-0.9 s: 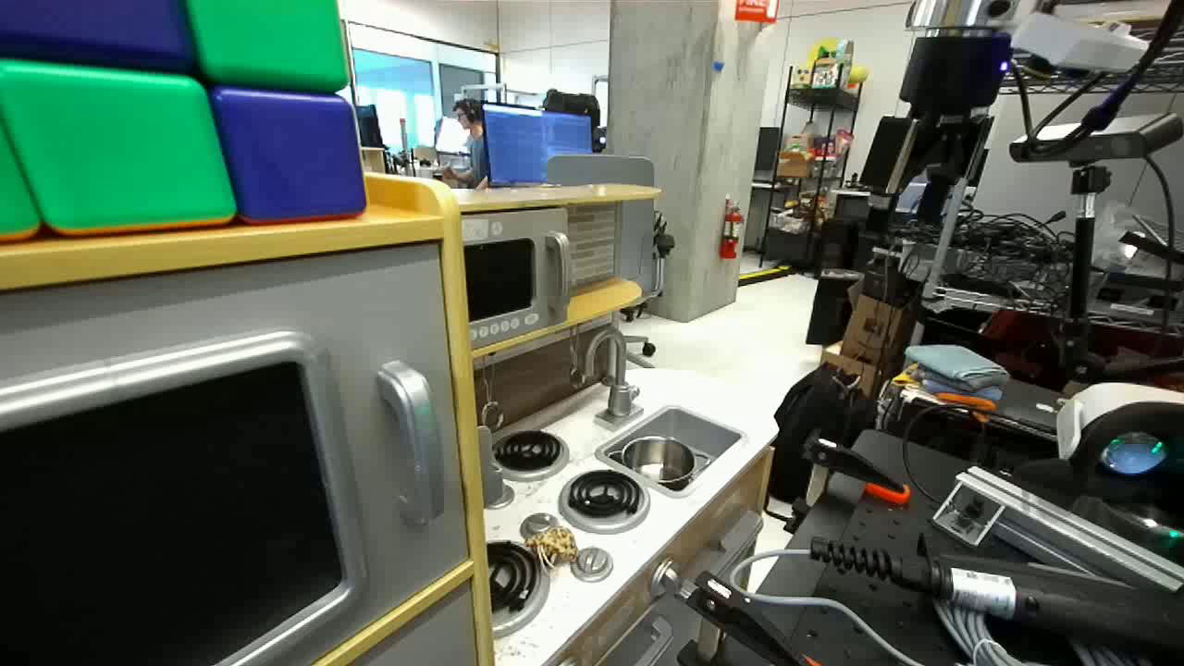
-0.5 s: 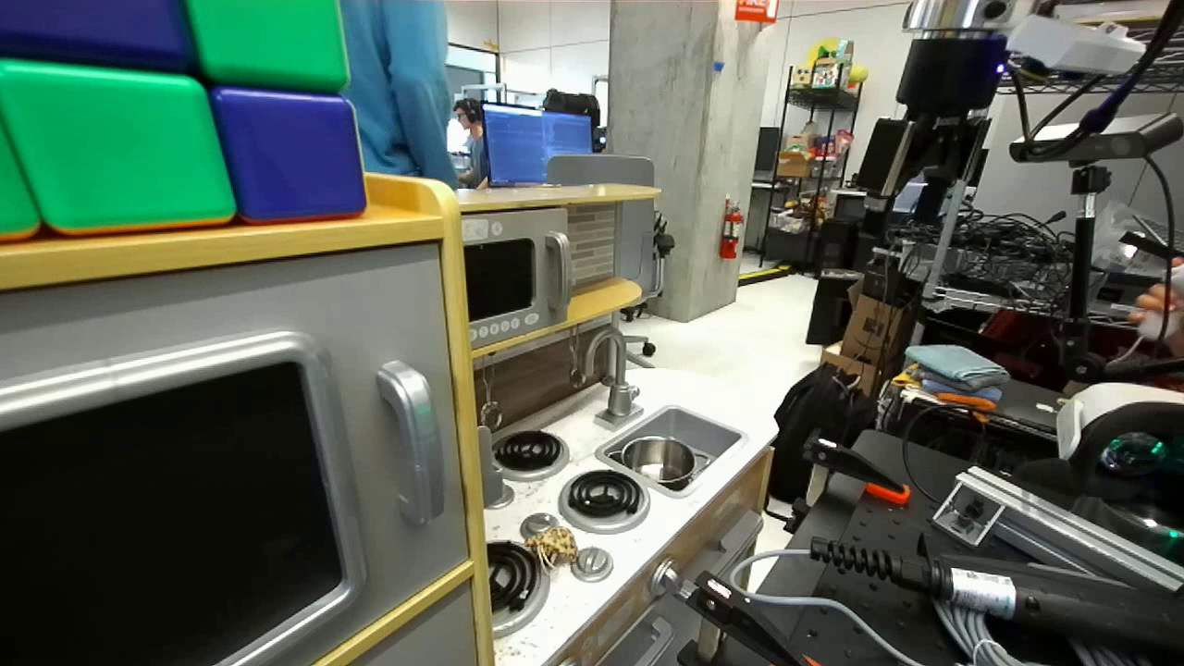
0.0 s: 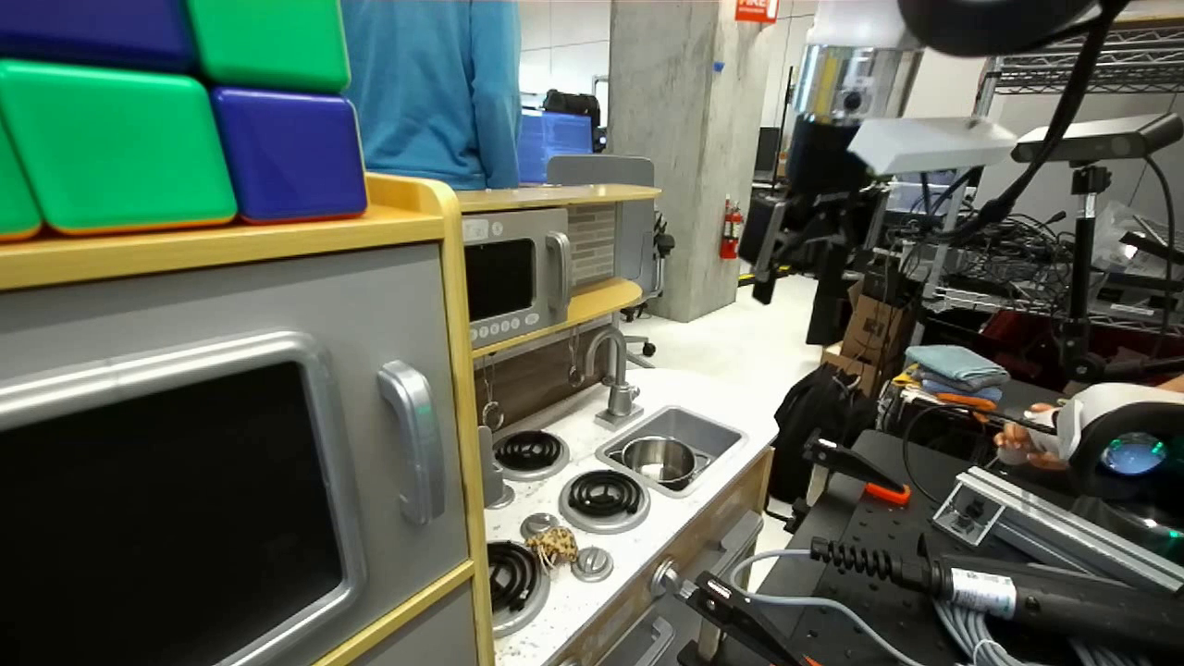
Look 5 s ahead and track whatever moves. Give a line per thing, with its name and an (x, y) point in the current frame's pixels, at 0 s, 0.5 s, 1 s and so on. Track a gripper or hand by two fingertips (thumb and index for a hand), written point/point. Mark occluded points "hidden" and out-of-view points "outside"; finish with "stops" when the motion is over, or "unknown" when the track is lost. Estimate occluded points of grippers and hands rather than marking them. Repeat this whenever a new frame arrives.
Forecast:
operator's hand: (1008, 429)/(997, 446) (991, 433)/(964, 453) (1031, 396)/(1007, 415) (1074, 356)/(1056, 374) (1117, 320)/(1102, 338) (1143, 300)/(1128, 322) outside outside outside (1134, 226)/(1112, 239) outside
gripper: (825, 285)/(763, 301) (745, 327)/(674, 339) (705, 349)/(633, 363) (707, 360)/(633, 372) (636, 415)/(558, 407) (614, 455)/(542, 447) (620, 443)/(548, 433) (666, 402)/(596, 396) (657, 403)/(587, 409) (665, 438)/(598, 461) (686, 413)/(620, 441)

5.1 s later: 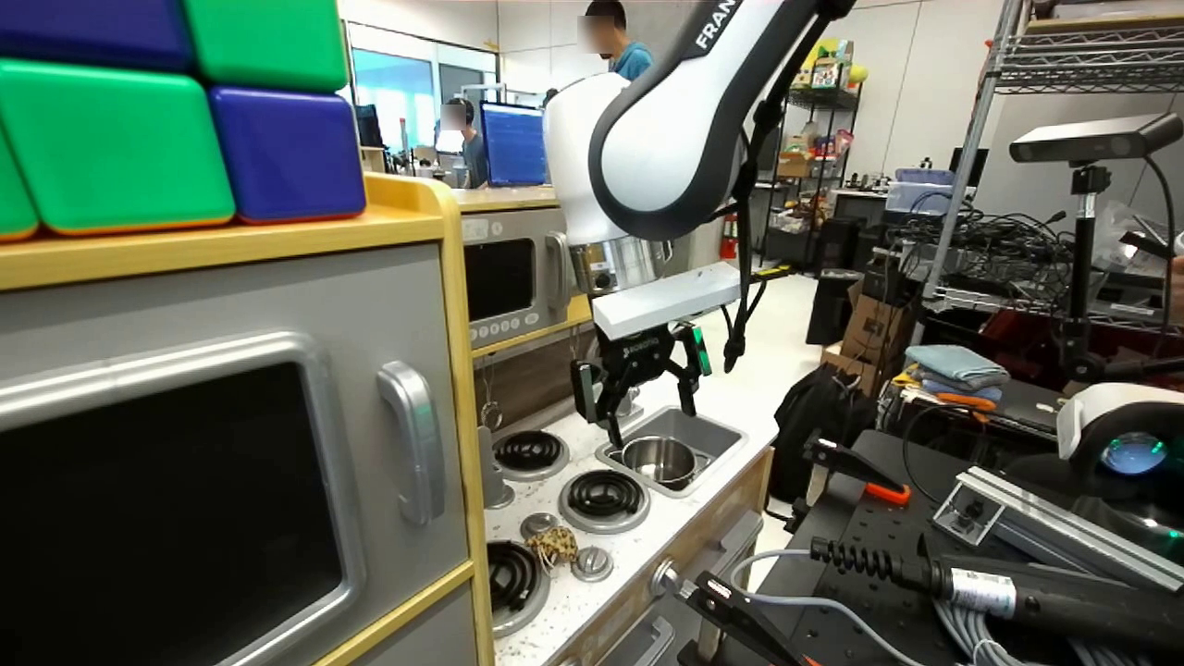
small spotted toy animal: (551, 544) (551, 544) (551, 544) (551, 544) (551, 544) (551, 544) (551, 544) (551, 544) (551, 546) (557, 530) (598, 433)
operator's hand: outside (1165, 285)/(1151, 311) (1156, 287)/(1132, 311) (1155, 313)/(1133, 336) outside outside outside outside outside (1169, 274)/(1160, 290) (1151, 302)/(1132, 316)
gripper: (688, 413)/(623, 443) (678, 407)/(635, 441) (657, 414)/(638, 444) (638, 428)/(628, 456) (614, 442)/(598, 472) (592, 500)/(575, 540) (569, 494)/(547, 536) (565, 508)/(541, 552) (555, 531)/(540, 557) (549, 532)/(546, 535) (591, 429)/(589, 431)

